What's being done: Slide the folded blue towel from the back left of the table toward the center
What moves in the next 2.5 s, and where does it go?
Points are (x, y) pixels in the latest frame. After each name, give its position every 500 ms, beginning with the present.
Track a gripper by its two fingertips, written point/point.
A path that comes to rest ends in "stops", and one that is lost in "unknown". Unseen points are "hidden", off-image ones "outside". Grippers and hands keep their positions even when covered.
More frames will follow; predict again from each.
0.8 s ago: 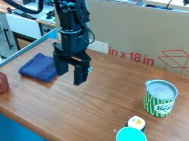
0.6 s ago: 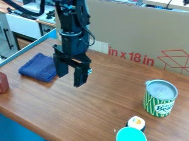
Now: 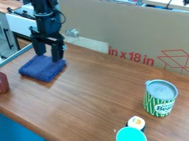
folded blue towel: (43, 67) (44, 68) (51, 73) (57, 78) (64, 83) (64, 83)
black robot gripper: (41, 54)/(57, 61) (40, 56)/(54, 62) (45, 65)/(60, 71) (51, 73)/(65, 79) (57, 82)/(71, 88) (81, 90)/(96, 97)

